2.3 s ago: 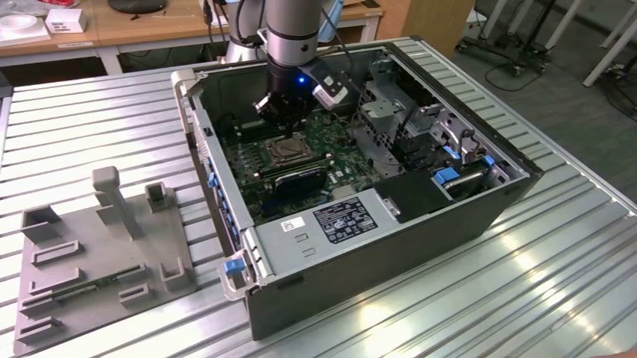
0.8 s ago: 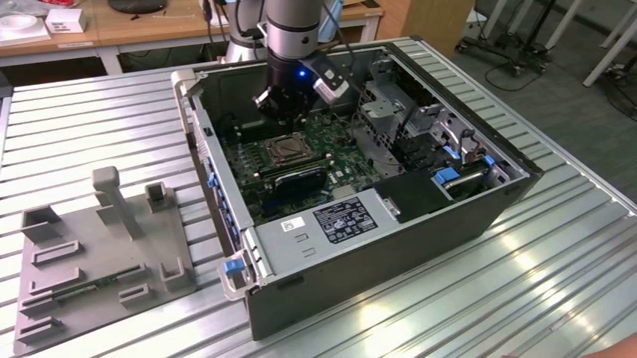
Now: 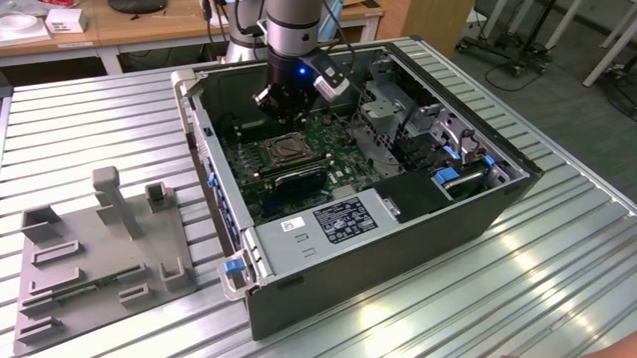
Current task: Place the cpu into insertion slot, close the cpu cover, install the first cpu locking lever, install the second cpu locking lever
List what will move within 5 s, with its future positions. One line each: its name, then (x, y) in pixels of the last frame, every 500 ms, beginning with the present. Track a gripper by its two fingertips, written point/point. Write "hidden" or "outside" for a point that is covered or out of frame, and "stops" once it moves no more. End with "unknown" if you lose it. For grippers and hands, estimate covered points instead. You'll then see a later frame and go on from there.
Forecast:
gripper: (288, 130)/(288, 130) (288, 130)/(288, 130) (289, 131)/(289, 131) (291, 134)/(291, 134) (293, 138)/(293, 138) (295, 141)/(295, 141) (296, 143)/(296, 143) stops

